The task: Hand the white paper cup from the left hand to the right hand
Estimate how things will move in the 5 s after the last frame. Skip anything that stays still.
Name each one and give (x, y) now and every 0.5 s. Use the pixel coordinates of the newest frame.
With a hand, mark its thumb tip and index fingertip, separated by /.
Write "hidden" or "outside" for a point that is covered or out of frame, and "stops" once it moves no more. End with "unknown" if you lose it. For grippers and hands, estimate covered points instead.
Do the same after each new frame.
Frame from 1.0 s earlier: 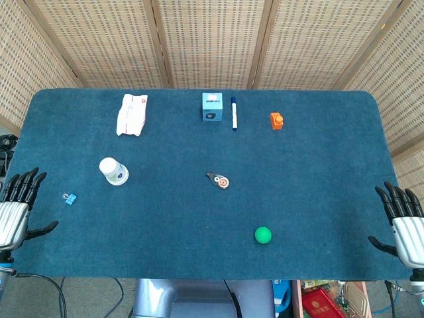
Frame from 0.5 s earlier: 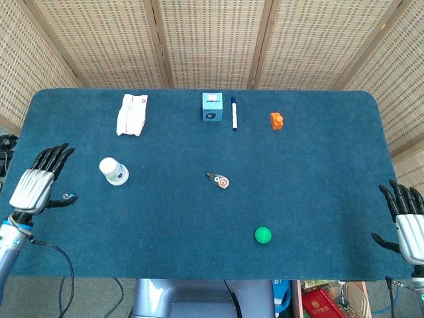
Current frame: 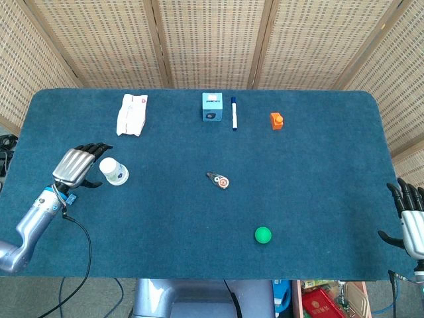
white paper cup with blue flower: (113, 171) (113, 171) (112, 169) (124, 158) (172, 159) (209, 169) (217, 172) stops
white paper cup with green print: (115, 172) (115, 172) (114, 170) (128, 159) (177, 160) (213, 170) (221, 174) (221, 176) stops
left robot hand: (102, 184)/(113, 147) (109, 179)/(117, 152) (110, 176)/(113, 155) (117, 164)/(113, 143) (161, 164)/(161, 143) (198, 171)/(197, 152) (207, 174)/(205, 156) (208, 175)/(208, 157) (209, 177)/(209, 159) stops
right robot hand: (378, 232)/(387, 184) (378, 232)/(386, 184) (378, 232)/(386, 184) (370, 231)/(377, 184) (355, 219)/(356, 174) (328, 201)/(319, 170) (262, 189)/(244, 168) (239, 188)/(218, 169) (234, 182)/(219, 166) (231, 180)/(217, 168) (231, 181)/(218, 170)

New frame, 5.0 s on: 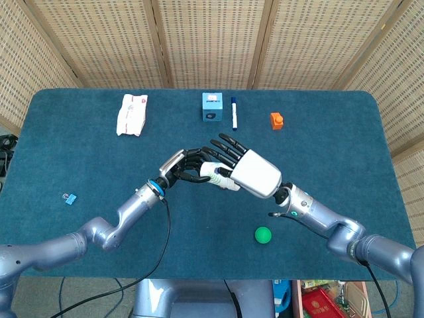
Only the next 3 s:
white paper cup with blue flower: (218, 175) (219, 176) (196, 164) (152, 154) (109, 157) (107, 164) (107, 164)
white paper cup with green print: (223, 177) (223, 178) (243, 176) (264, 176) hidden (290, 205) (290, 205)
left robot hand: (211, 178)/(210, 160) (211, 179)/(211, 161) (190, 167)/(188, 151) (147, 159)/(146, 141) (108, 162)/(111, 139) (99, 167)/(104, 123) (73, 178)/(64, 129)
right robot hand: (231, 181)/(218, 170) (232, 182)/(218, 172) (252, 182)/(239, 171) (271, 185)/(258, 174) (267, 190)/(249, 178) (273, 192)/(244, 174) (308, 197)/(287, 158)

